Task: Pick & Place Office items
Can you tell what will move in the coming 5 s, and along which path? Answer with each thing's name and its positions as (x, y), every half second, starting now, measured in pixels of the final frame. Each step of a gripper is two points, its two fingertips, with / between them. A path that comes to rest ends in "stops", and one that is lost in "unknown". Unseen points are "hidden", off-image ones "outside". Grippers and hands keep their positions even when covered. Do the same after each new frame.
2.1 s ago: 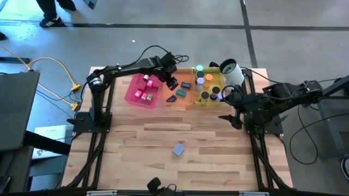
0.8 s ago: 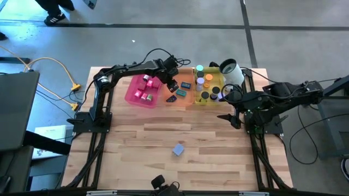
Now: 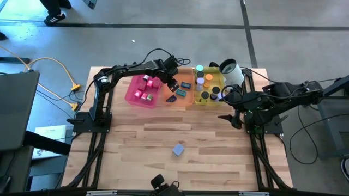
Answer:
robot's left gripper: (172, 82)/(174, 85) (171, 84)/(174, 87) (170, 82)/(174, 87) (174, 77)/(178, 83) (179, 98)/(184, 103) (183, 119)/(188, 124) (186, 127)/(191, 132) (183, 136)/(190, 142) (184, 140)/(190, 148) (189, 153)/(191, 169) (181, 149)/(182, 166)
robot's right gripper: (218, 116)/(219, 102) (218, 116)/(219, 101) (218, 116)/(219, 101) (218, 119)/(218, 105) (221, 125)/(219, 110) (228, 137)/(223, 123) (235, 151)/(228, 136) (235, 155)/(228, 139) (236, 156)/(229, 140) (236, 163)/(229, 146) (236, 162)/(228, 145)

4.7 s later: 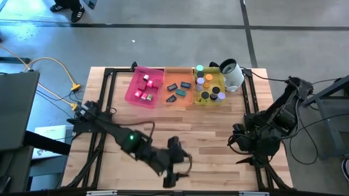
robot's left gripper: (189, 158)/(189, 176) (174, 143)/(180, 157) (181, 152)/(190, 162) (184, 156)/(192, 166) (176, 148)/(187, 156) (177, 150)/(188, 158) (174, 147)/(184, 154) (174, 145)/(184, 153) (175, 148)/(182, 154) (171, 145)/(177, 149) (163, 107)/(169, 111)
robot's right gripper: (236, 163)/(228, 147) (235, 160)/(228, 143) (236, 158)/(229, 142) (234, 158)/(228, 141) (232, 156)/(226, 139) (233, 157)/(226, 140) (233, 157)/(226, 140) (233, 157)/(226, 140) (233, 157)/(227, 140) (233, 157)/(226, 140) (229, 151)/(225, 134)

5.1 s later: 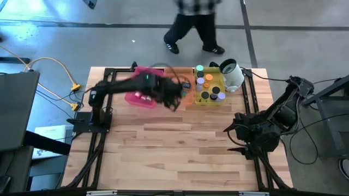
robot's left gripper: (162, 98)/(168, 102) (153, 73)/(159, 77) (139, 79)/(144, 83) (133, 76)/(138, 79) (136, 78)/(141, 81) (135, 75)/(140, 78) (138, 79)/(144, 83) (138, 82)/(144, 86) (135, 81)/(142, 86) (135, 80)/(142, 85) (134, 87)/(141, 93)
robot's right gripper: (228, 150)/(224, 133) (223, 141)/(223, 126) (219, 133)/(221, 117) (217, 130)/(220, 115) (216, 128)/(220, 113) (216, 126)/(220, 112) (216, 127)/(220, 113) (217, 128)/(220, 114) (217, 130)/(220, 115) (218, 131)/(220, 116) (221, 129)/(222, 115)

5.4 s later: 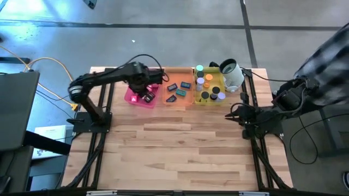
robot's left gripper: (137, 91)/(140, 93) (127, 85)/(127, 85) (131, 90)/(131, 90) (136, 102)/(136, 102) (140, 109)/(140, 109) (140, 117)/(140, 117) (140, 122)/(140, 122) (139, 128)/(139, 128) (141, 123)/(141, 123) stops
robot's right gripper: (225, 119)/(225, 117) (243, 103)/(243, 102) (239, 109)/(239, 109) (229, 118)/(229, 118) (226, 117)/(226, 117) (223, 118)/(223, 118) (221, 118)/(221, 118) (221, 113)/(221, 113) (222, 107)/(222, 107) stops

